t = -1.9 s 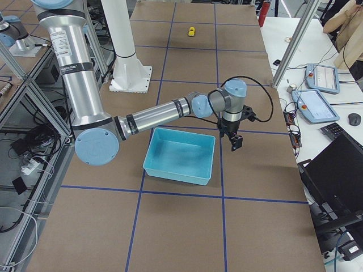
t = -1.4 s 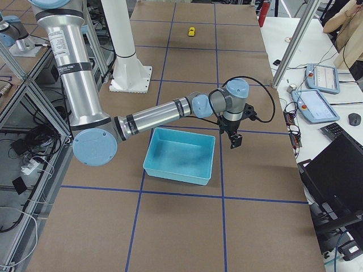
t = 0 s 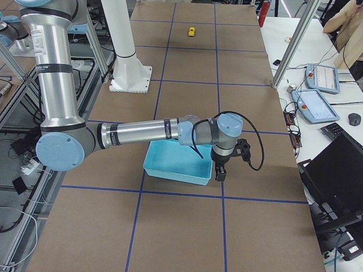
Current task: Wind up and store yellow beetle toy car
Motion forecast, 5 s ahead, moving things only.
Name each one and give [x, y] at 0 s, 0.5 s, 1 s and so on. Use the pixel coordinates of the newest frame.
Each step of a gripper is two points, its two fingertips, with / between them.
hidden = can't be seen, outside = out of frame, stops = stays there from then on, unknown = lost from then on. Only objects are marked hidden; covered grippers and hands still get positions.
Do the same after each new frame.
robot's left gripper: outside outside outside [204, 1]/[197, 4] [204, 13]/[194, 16] [204, 18]/[194, 20] [203, 21]/[193, 23] [201, 25]/[190, 27] [196, 32]/[186, 32] stops
robot's right gripper: [214, 161]/[217, 179] [212, 165]/[215, 183] [212, 169]/[214, 188] [212, 170]/[213, 189] [211, 171]/[213, 190] [210, 172]/[211, 191] stops

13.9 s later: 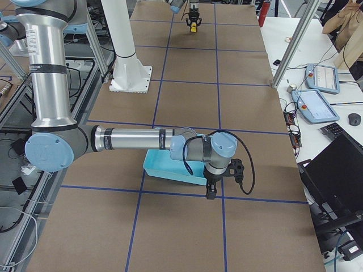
yellow beetle toy car: [193, 27] [193, 27] [193, 26] [192, 30] [191, 45] [189, 59] [187, 72] [186, 83] stops
robot's left gripper: [198, 34]/[193, 34] [197, 33]/[192, 34] [197, 33]/[192, 33] [198, 32]/[191, 33] [199, 31]/[190, 32] [199, 30]/[190, 31] [201, 29]/[191, 31] [203, 28]/[193, 30] [205, 27]/[196, 29] [206, 22]/[199, 26] [205, 15]/[200, 19]

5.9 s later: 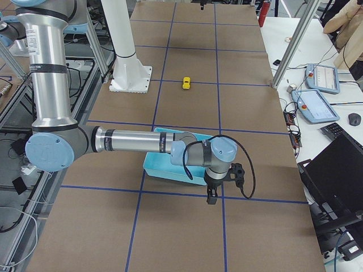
robot's right gripper: [208, 182]/[209, 201] [213, 171]/[215, 190] [211, 136]/[218, 152] [207, 103]/[218, 114] [190, 83]/[202, 91] [177, 75]/[189, 80] [167, 72]/[180, 76] [168, 72]/[181, 73] [172, 74]/[184, 74] [177, 76]/[189, 75] [180, 77]/[192, 76]

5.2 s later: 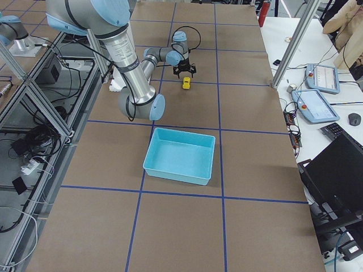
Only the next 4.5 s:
yellow beetle toy car: [186, 83] [186, 83] [186, 83] [186, 82] [187, 81] [185, 94] [182, 116] [179, 136] [179, 150] [179, 164]
robot's right gripper: [180, 78]/[192, 77] [180, 80]/[192, 79] [180, 81]/[192, 80] [183, 81]/[189, 81] [183, 76]/[190, 77] [188, 85]/[195, 86] [180, 110]/[188, 111] [176, 137]/[185, 138] [176, 158]/[184, 159] [173, 158]/[183, 159]

